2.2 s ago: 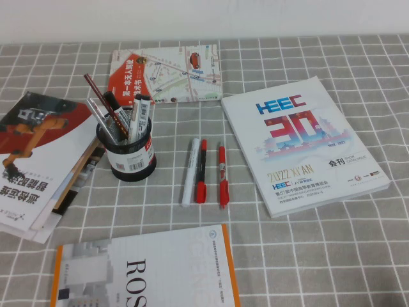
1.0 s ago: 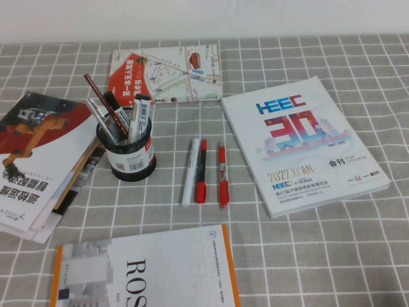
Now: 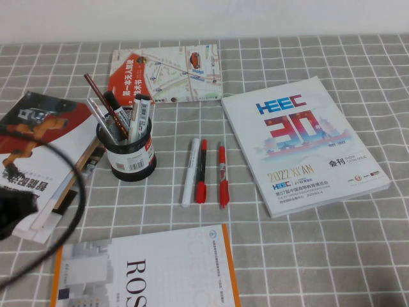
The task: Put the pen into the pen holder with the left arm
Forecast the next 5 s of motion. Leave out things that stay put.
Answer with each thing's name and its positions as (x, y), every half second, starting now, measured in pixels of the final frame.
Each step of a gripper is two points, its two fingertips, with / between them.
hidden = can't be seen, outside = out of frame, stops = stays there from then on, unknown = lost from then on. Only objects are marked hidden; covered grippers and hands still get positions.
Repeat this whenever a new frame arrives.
black robot gripper: (31, 212)/(33, 196) (125, 191)/(135, 174) (143, 183)/(159, 175) (162, 176)/(182, 176) (178, 168)/(201, 175) (185, 160)/(205, 167) (187, 157)/(206, 163) (184, 160)/(203, 167) (181, 163)/(199, 171) (183, 165)/(201, 173) (191, 168)/(206, 174)

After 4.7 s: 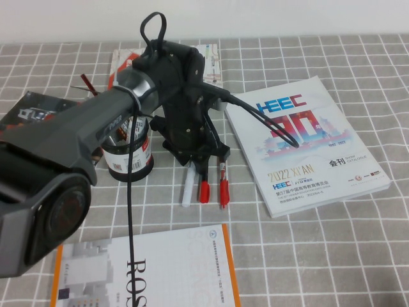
white marker pen: (192, 173) (201, 176) (204, 159) (208, 143) (226, 100) (206, 72) (138, 75) (99, 82) (103, 89) (106, 94) (108, 97)
black pen with red cap: (205, 171) (212, 173) (216, 173) (220, 174) stops
red gel pen: (223, 176) (223, 176) (229, 177) (234, 179) stops
black robot gripper: (184, 166)/(203, 173) (195, 169)/(208, 174) (201, 152)/(213, 157) (206, 134)/(218, 140) (222, 95)/(235, 100) (199, 65)/(213, 72) (130, 69)/(150, 77) (88, 70)/(108, 75) (91, 77)/(109, 80) (93, 83)/(110, 85) (96, 86)/(112, 88)

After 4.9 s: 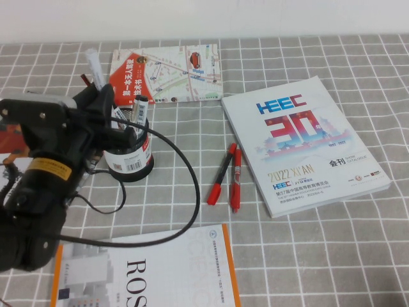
white marker pen: (107, 97) (113, 99) (117, 110) (121, 123) (102, 129) stops
black robot gripper: (95, 85)/(111, 88) (101, 89)/(117, 91) (105, 92)/(122, 95) (107, 94)/(127, 99) (97, 75)/(112, 78) (36, 119)/(53, 120) (0, 146)/(17, 146) outside outside outside outside

